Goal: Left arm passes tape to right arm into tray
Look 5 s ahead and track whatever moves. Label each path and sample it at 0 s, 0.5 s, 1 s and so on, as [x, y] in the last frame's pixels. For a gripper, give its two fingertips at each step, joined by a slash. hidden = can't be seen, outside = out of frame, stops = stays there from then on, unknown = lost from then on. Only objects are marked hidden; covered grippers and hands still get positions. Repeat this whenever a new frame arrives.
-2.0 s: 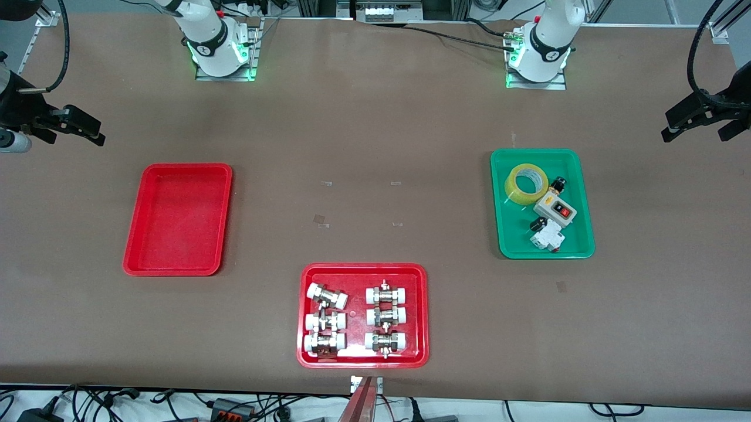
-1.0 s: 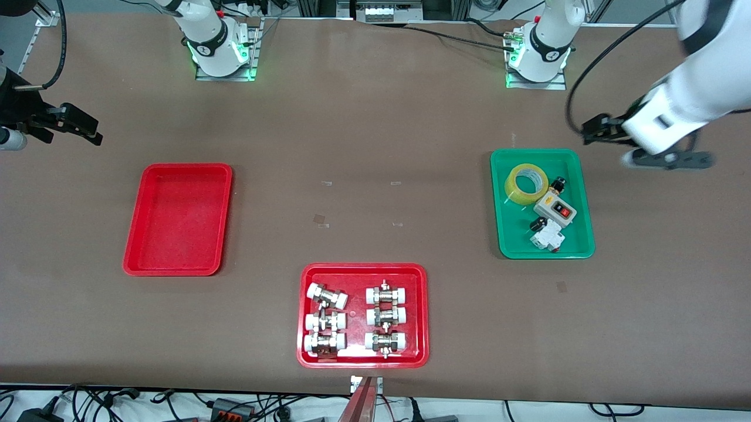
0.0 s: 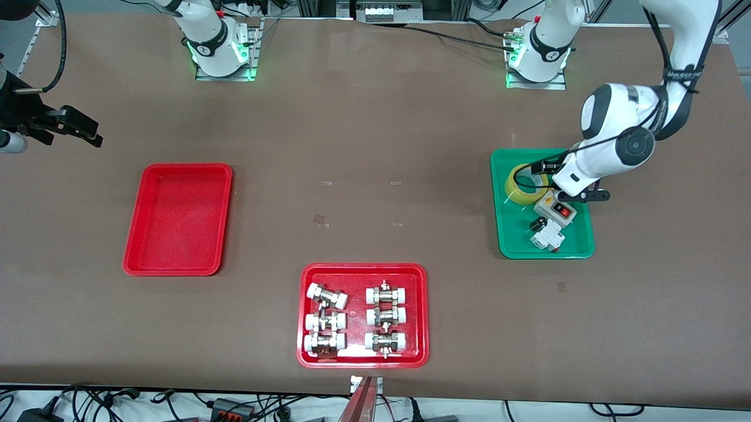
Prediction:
yellow tape roll: [527, 184] [527, 184] [526, 183] [503, 180] [453, 177] [398, 160] [343, 142] [318, 134] stops
robot's left gripper: [536, 172]/[567, 171] [528, 176]/[553, 174] [536, 177]/[543, 176] [535, 179]/[543, 179] [466, 172]/[474, 171] [392, 144]/[400, 144] [337, 132]/[345, 131] stops
robot's right gripper: [52, 141]/[98, 143] [54, 141]/[99, 143] [55, 142]/[100, 144] [55, 142]/[101, 144] [59, 139]/[104, 141] [74, 142]/[116, 142] [158, 164]/[195, 156] [218, 154]/[244, 136] [272, 153]/[297, 131] [286, 150]/[312, 128] [291, 150]/[315, 130]

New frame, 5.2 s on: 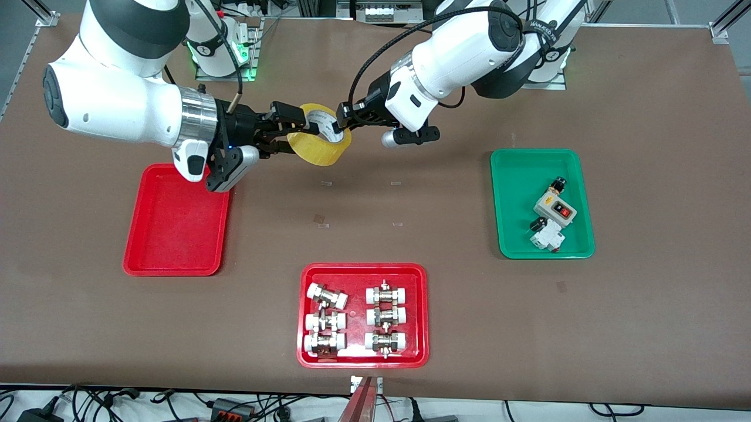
yellow tape roll: [318, 134] [318, 135] [317, 138] [301, 173] [233, 208] [211, 211] [192, 213] [188, 212] [181, 211] [180, 218] [180, 219]
robot's left gripper: [334, 130]/[342, 129] [334, 130]/[341, 130] [332, 129]/[359, 127] [440, 154]/[475, 147] [530, 176]/[568, 166] [612, 163]/[656, 159] [664, 149]/[711, 148] [663, 143]/[712, 144] [672, 135]/[724, 135] [674, 142]/[725, 142] [680, 141]/[732, 141]
robot's right gripper: [296, 148]/[317, 130] [303, 145]/[318, 132] [302, 146]/[317, 134] [285, 178]/[299, 170] [218, 211]/[226, 208] [182, 214]/[186, 213] [182, 214]/[184, 212] [177, 212]/[180, 211] [168, 212]/[175, 210] [157, 223]/[175, 216] [134, 235]/[161, 223]

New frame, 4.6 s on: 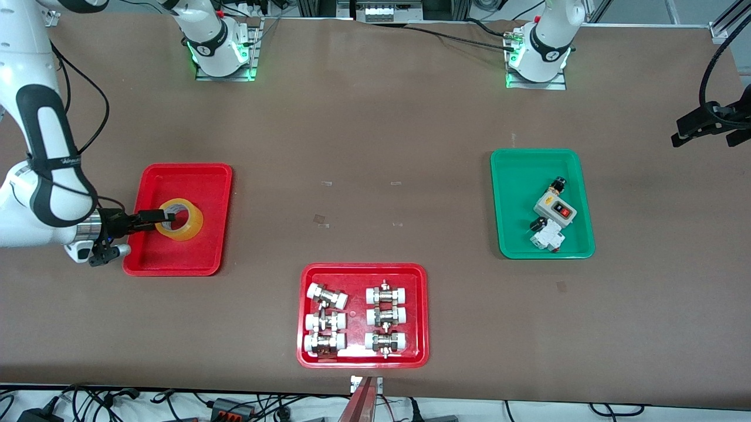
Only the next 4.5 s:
robot's right gripper: [153, 226]/[172, 217] [129, 237]/[157, 226] [103, 213]/[141, 212] [49, 204]/[94, 205] [41, 212]/[88, 212] [29, 198]/[78, 200] [36, 185]/[84, 187] [57, 168]/[101, 169] stops

